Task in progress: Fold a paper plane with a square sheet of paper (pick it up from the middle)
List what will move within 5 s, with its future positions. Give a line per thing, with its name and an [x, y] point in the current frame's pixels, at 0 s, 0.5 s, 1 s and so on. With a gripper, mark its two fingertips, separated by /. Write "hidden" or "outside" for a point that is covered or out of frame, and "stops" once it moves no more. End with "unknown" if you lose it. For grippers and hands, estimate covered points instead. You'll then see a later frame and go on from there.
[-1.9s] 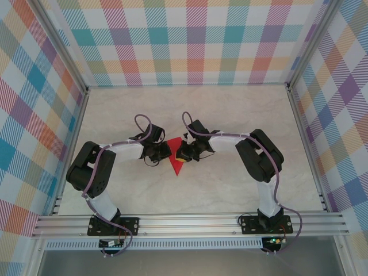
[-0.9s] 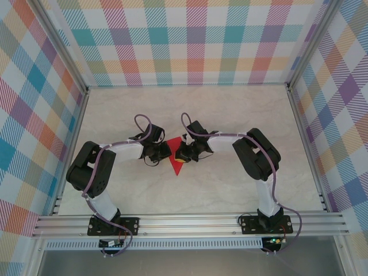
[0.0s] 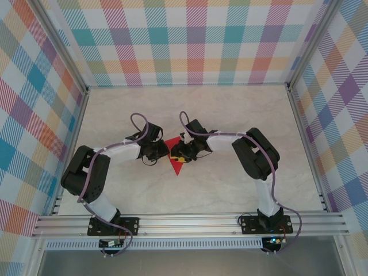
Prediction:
robot's left gripper: [164, 153]/[167, 152] [162, 152]/[164, 151] [171, 157]/[172, 157] stops
robot's right gripper: [171, 158]/[176, 160] [175, 159]/[176, 160] [175, 160]/[175, 160] [175, 160]/[175, 160] [175, 160]/[175, 160] [176, 160]/[176, 160] [175, 160]/[175, 160] [176, 160]/[176, 160] [176, 159]/[176, 159] [177, 166]/[177, 166] [177, 171]/[177, 171]

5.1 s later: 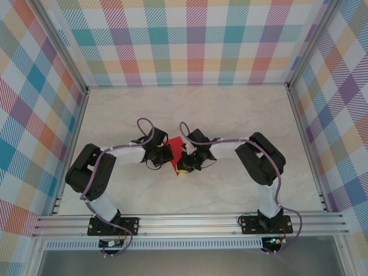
robot's left gripper: [171, 159]/[171, 158] [171, 159]/[171, 158] [171, 159]/[171, 158] [171, 159]/[171, 158] [171, 159]/[171, 158] [171, 158]/[171, 158] [171, 158]/[171, 158] [171, 158]/[171, 158] [171, 158]/[171, 158] [171, 158]/[173, 157] [182, 164]/[184, 164]
robot's right gripper: [177, 171]/[177, 171] [177, 175]/[177, 175] [178, 167]/[178, 167] [180, 164]/[180, 164] [180, 159]/[180, 159] [183, 156]/[183, 156] [183, 152]/[183, 152] [186, 151]/[186, 151] [182, 152]/[182, 152] [182, 157]/[182, 157] [182, 157]/[182, 157]

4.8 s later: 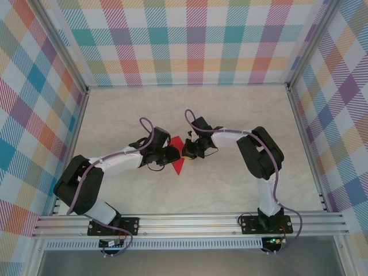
robot's left gripper: [176, 158]/[179, 157] [182, 168]/[183, 168] [180, 169]/[180, 169] [177, 172]/[178, 171] [175, 174]/[176, 174] [176, 172]/[177, 172] [176, 172]/[176, 172] [176, 172]/[176, 172] [176, 172]/[176, 172] [173, 166]/[177, 164] [167, 162]/[172, 159]
robot's right gripper: [182, 157]/[182, 157] [182, 157]/[182, 157] [183, 157]/[183, 157] [183, 157]/[183, 157] [183, 157]/[183, 157] [183, 156]/[183, 156] [178, 161]/[178, 161] [180, 162]/[180, 162] [188, 149]/[188, 149] [189, 145]/[194, 147] [183, 152]/[189, 155]

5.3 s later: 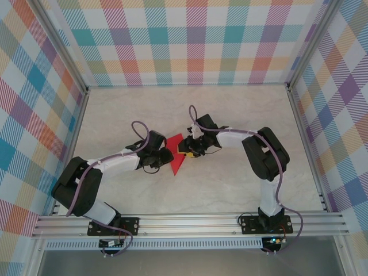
red folded paper: [176, 151] [179, 149] [182, 148] [196, 151] [196, 155] stops
robot's left gripper: [166, 160]/[171, 158] [164, 161]/[169, 158] [163, 160]/[172, 155] [165, 160]/[178, 157] [165, 161]/[183, 161] [170, 160]/[186, 162] [179, 163]/[190, 168] [185, 161]/[196, 168] [184, 164]/[192, 169] [186, 164]/[190, 167] [186, 162]/[192, 166]
robot's right gripper: [178, 153]/[183, 155] [175, 155]/[177, 156] [185, 152]/[185, 152] [193, 152]/[193, 152] [192, 156]/[194, 158] [194, 155]/[197, 156] [196, 156]/[196, 156] [197, 157]/[197, 157] [196, 155]/[196, 156] [196, 152]/[200, 156] [198, 154]/[199, 155]

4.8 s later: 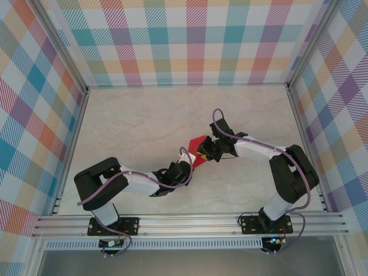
robot's left gripper: [185, 164]/[190, 167] [186, 162]/[193, 166] [185, 161]/[194, 166] [188, 162]/[192, 164] [188, 164]/[190, 164] [188, 165]/[189, 165] [189, 164]/[190, 164] [189, 164]/[189, 164] [189, 165]/[190, 164] [185, 162]/[188, 161] [187, 160]/[190, 159]

